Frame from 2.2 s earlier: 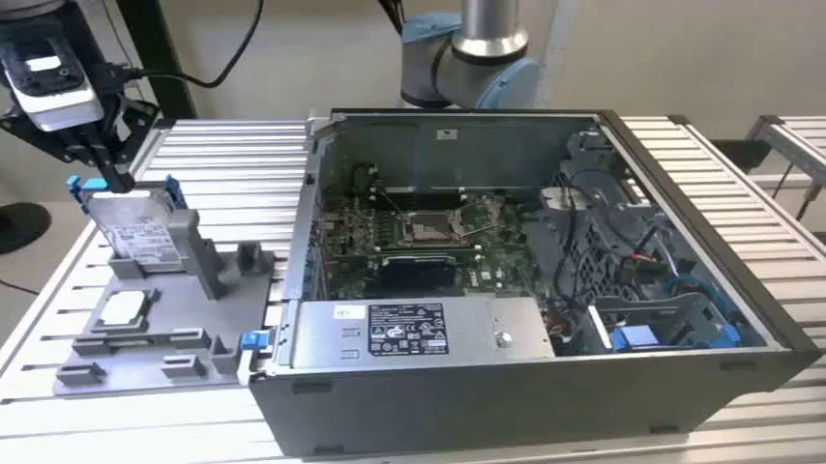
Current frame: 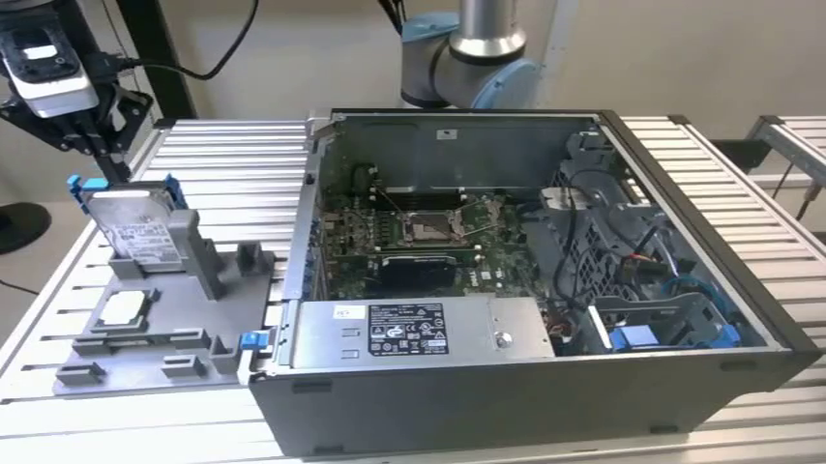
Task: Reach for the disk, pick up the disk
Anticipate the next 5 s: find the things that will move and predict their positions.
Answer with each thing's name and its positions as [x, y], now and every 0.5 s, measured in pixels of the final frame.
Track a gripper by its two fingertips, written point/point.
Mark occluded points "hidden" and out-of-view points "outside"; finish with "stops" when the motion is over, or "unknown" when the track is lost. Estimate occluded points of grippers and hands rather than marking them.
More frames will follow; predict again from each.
gripper: [123, 179]/[123, 179] [103, 174]/[103, 174] [88, 169]/[88, 169] stops

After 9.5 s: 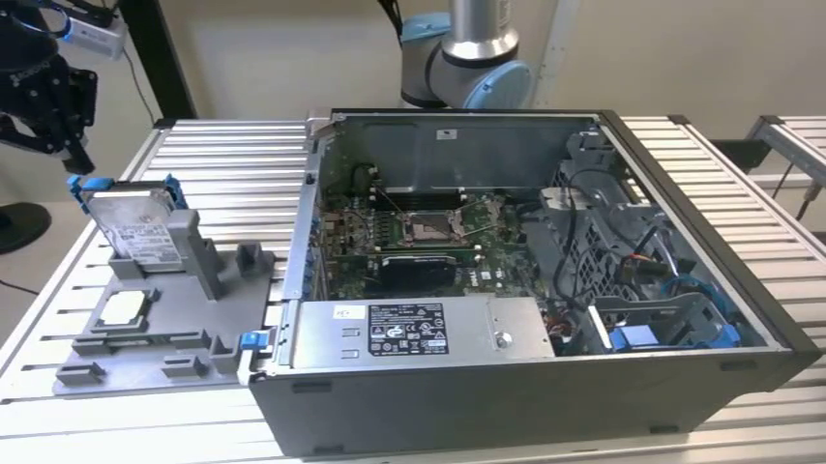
gripper: [83, 171]/[83, 171] [84, 172]/[84, 172] [84, 172]/[84, 172] [85, 172]/[85, 172] [85, 172]/[85, 172] [85, 173]/[85, 173] [89, 177]/[89, 177] [93, 181]/[93, 181] [97, 185]/[97, 185] [112, 157]/[75, 206] [115, 162]/[80, 211]

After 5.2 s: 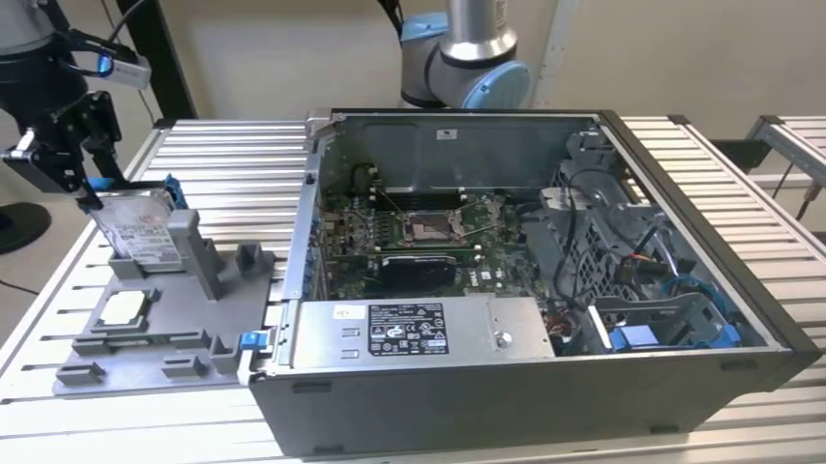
gripper: [117, 164]/[82, 213] [121, 170]/[87, 218] [124, 176]/[93, 224] [128, 181]/[98, 230] [131, 187]/[102, 235] [133, 191]/[105, 239] [133, 192]/[106, 240] [135, 194]/[107, 243] [135, 196]/[108, 244] [136, 196]/[109, 245] [127, 227]/[127, 227]

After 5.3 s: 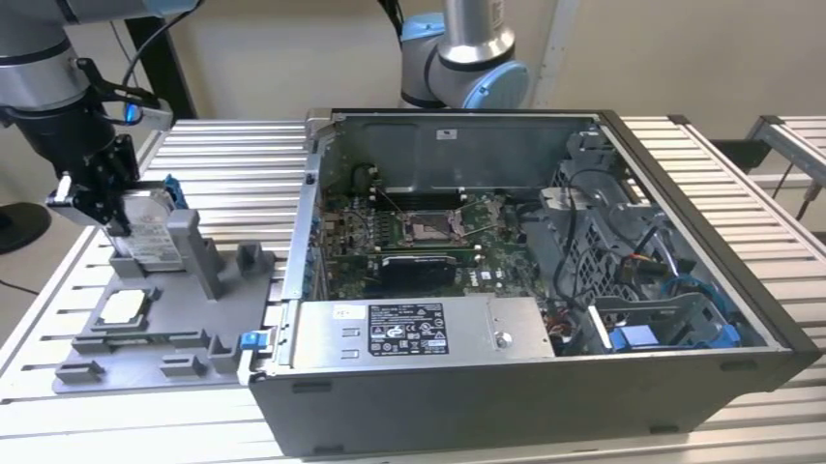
hard disk in blue caddy: [141, 226] [141, 226] [141, 226] [141, 225] [141, 224] [139, 219] [137, 214] [135, 209] [132, 203] [130, 198] [127, 192]
gripper: [127, 227]/[127, 227] [127, 227]/[127, 227] [127, 227]/[127, 227] [127, 227]/[127, 227] [126, 225]/[126, 225] [124, 220]/[124, 220] [120, 214]/[120, 214] [116, 207]/[116, 207] [113, 202]/[113, 202] [110, 197]/[110, 197] [107, 192]/[107, 192]

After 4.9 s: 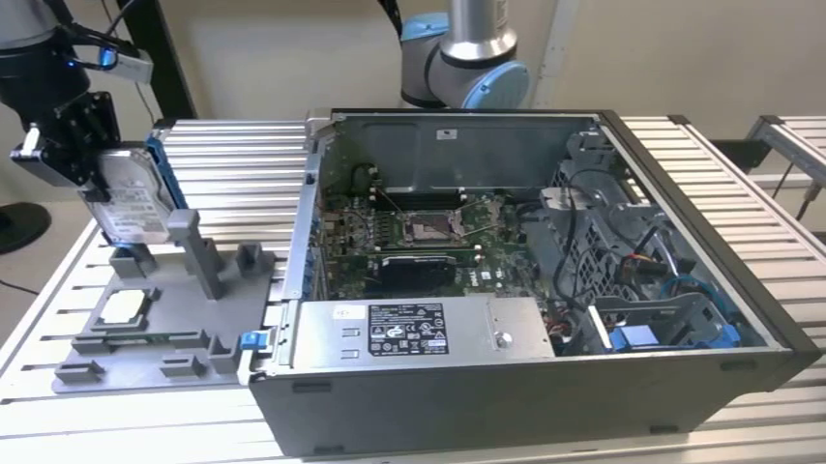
hard disk in blue caddy: [128, 193] [126, 189] [123, 184] [121, 179] [118, 173] [115, 166] [112, 159] [109, 152] [105, 146] [103, 139] [99, 134]
gripper: [108, 193]/[108, 193] [105, 188]/[105, 188] [102, 184]/[102, 184] [99, 179]/[99, 179] [96, 173]/[96, 173] [92, 165]/[92, 165] [87, 158]/[87, 158] [84, 151]/[84, 151] [80, 145]/[80, 145] [77, 139]/[77, 139] [73, 133]/[73, 133]

